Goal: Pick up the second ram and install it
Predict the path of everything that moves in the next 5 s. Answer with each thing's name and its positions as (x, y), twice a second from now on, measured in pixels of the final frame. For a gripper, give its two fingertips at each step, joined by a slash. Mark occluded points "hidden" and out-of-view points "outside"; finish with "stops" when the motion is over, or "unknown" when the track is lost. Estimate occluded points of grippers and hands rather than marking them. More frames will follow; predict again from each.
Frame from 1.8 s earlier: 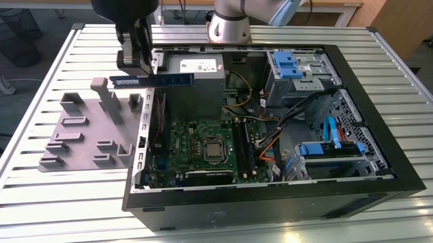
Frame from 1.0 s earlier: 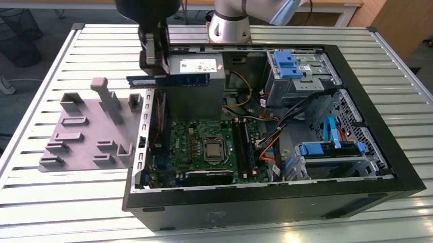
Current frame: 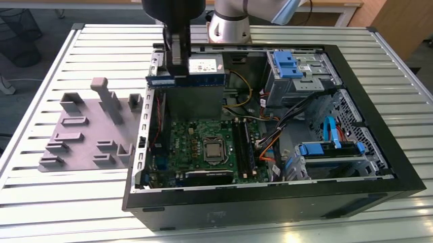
blue RAM stick: (187, 81) (196, 81) (209, 81) (221, 81) (230, 82) (237, 82) (241, 82) stops
gripper: (181, 85)/(181, 87) (190, 85)/(190, 87) (199, 85)/(199, 87) (215, 86)/(216, 87) (225, 86)/(225, 87) (234, 86)/(234, 87) stops

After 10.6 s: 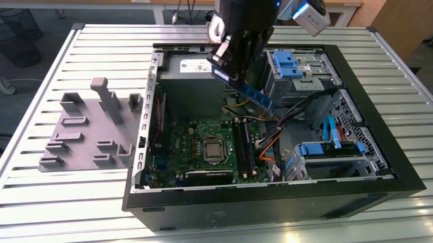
blue RAM stick: (242, 88) (241, 89) (241, 90) (241, 90) (241, 92) (242, 94) (242, 96) (242, 98) (243, 100) (244, 101) (245, 103)

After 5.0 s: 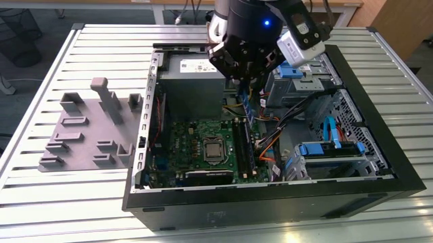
blue RAM stick: (245, 103) (244, 106) (244, 109) (244, 113) (244, 117) (244, 120) (245, 123) (245, 125) (245, 126) stops
gripper: (242, 94)/(240, 94) (242, 97)/(240, 97) (241, 100)/(239, 100) (241, 103)/(239, 103) (241, 108)/(239, 108) (242, 109)/(240, 109) (243, 113)/(241, 113) (244, 115)/(242, 115) stops

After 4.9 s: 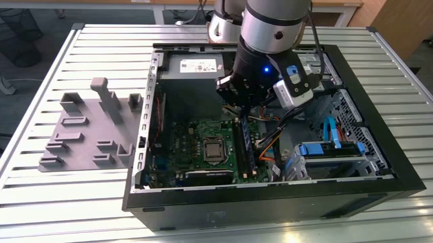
blue RAM stick: (246, 129) (245, 131) (244, 134) (244, 136) (244, 138) (244, 140) (244, 142) (243, 143) stops
gripper: (243, 118)/(241, 118) (243, 121)/(241, 121) (242, 124)/(241, 124) (242, 126)/(240, 126) (242, 129)/(240, 129) (242, 131)/(240, 131) (242, 133)/(240, 133) (242, 134)/(240, 134) stops

